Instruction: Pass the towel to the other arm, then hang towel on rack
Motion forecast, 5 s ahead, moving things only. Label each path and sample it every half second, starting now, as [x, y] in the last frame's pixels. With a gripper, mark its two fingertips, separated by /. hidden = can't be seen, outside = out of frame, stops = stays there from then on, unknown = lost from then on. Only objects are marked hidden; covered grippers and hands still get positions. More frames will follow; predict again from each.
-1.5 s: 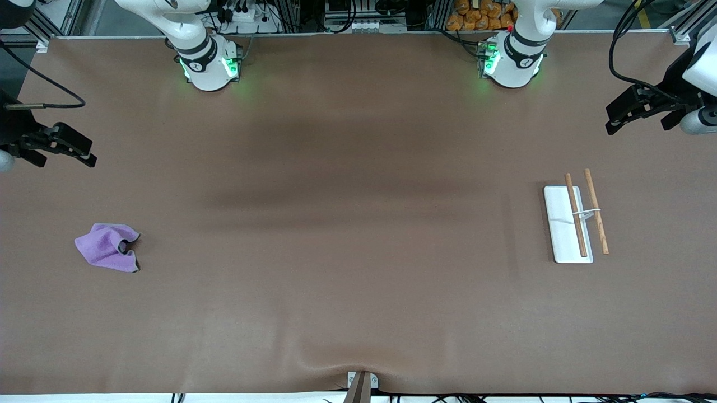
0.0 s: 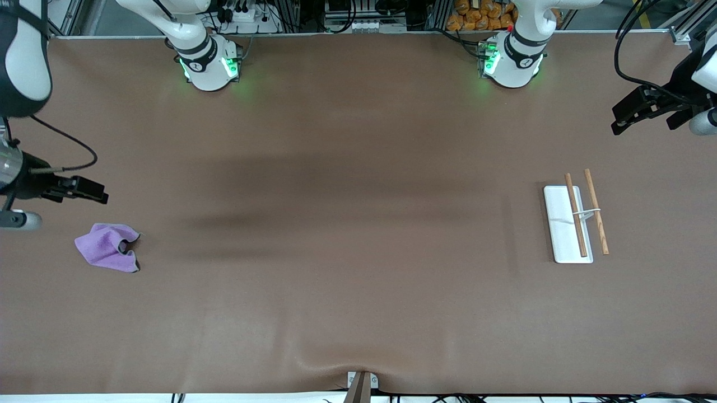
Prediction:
purple and grey towel: [108, 246] [108, 246] [108, 246] [108, 246] [109, 248] [110, 249] [112, 249] [128, 240] [156, 225] [205, 221] [261, 221]
robot's left gripper: [615, 131]/[666, 126] [606, 131]/[657, 127] [582, 131]/[633, 130] [583, 134]/[633, 132] [585, 133]/[635, 131] [589, 134]/[640, 132] [594, 134]/[645, 131] [594, 134]/[644, 131] [594, 134]/[644, 132] [593, 134]/[643, 132] [576, 140]/[625, 139]
robot's right gripper: [64, 199]/[105, 200] [86, 228]/[121, 228] [95, 247]/[127, 242] [94, 252]/[127, 243] [105, 241]/[132, 234] [114, 238]/[127, 235] [120, 236]/[121, 236] [125, 226]/[125, 225] [141, 213]/[141, 213] [180, 206]/[181, 207] [238, 202]/[239, 203]

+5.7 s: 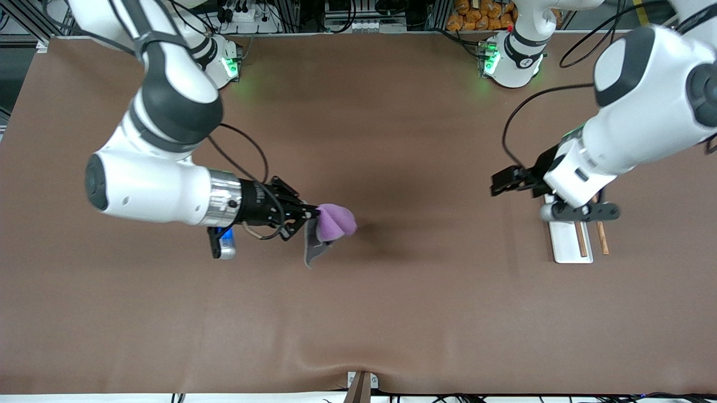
purple and grey towel: [329, 228] [366, 240] [387, 245] [397, 243] [396, 243] [395, 243] [394, 248] [409, 244] [466, 228] [489, 220] [524, 217]
robot's left gripper: [492, 193]/[529, 194] [451, 216]/[484, 214] [427, 239]/[452, 233] [425, 259]/[440, 247] [408, 260]/[418, 252] [399, 255]/[407, 248] [404, 252]/[404, 252] [425, 236]/[426, 235] [470, 223]/[471, 223] [515, 215]/[515, 215] [545, 210]/[546, 210]
robot's right gripper: [319, 212]/[319, 213] [359, 224]/[359, 225] [388, 225]/[388, 225] [398, 226]/[398, 227] [399, 225]/[399, 226] [400, 225]/[399, 226] [400, 225]/[399, 226] [398, 220]/[393, 237] [371, 210]/[362, 253] [315, 196]/[321, 236] [248, 206]/[262, 238]

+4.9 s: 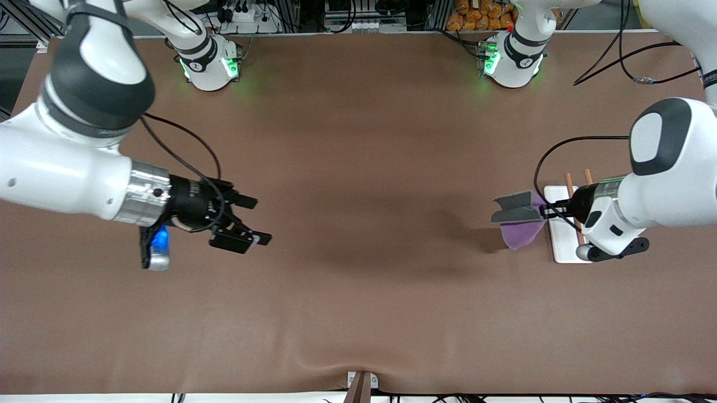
purple and grey towel: [520, 218] [555, 211] [580, 207] [588, 205] [590, 204] [592, 203] [592, 203] [592, 204] [589, 205] [584, 207] [580, 209]
robot's left gripper: [541, 211]/[542, 211] [582, 203]/[583, 203] [618, 199]/[619, 199] [633, 196]/[634, 196] [637, 196]/[638, 197] [644, 196]/[644, 196] [645, 198]/[646, 199] [647, 202]/[647, 202] [644, 209]/[646, 210] [646, 213]/[664, 225] [657, 218]/[687, 233]
robot's right gripper: [258, 205]/[271, 238] [166, 195]/[187, 212] [90, 187]/[131, 186] [76, 174]/[120, 174] [74, 154]/[117, 153] [56, 161]/[102, 159] [52, 163]/[99, 161] stops

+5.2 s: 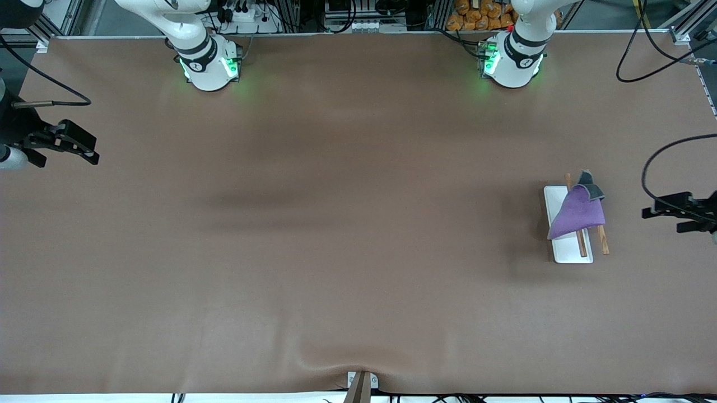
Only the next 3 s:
robot's left gripper: [643, 215]/[676, 228] [580, 201]/[616, 205] [565, 181]/[606, 183] [583, 160]/[628, 161] [580, 159]/[624, 155] [586, 142]/[631, 138] [591, 133]/[638, 129]

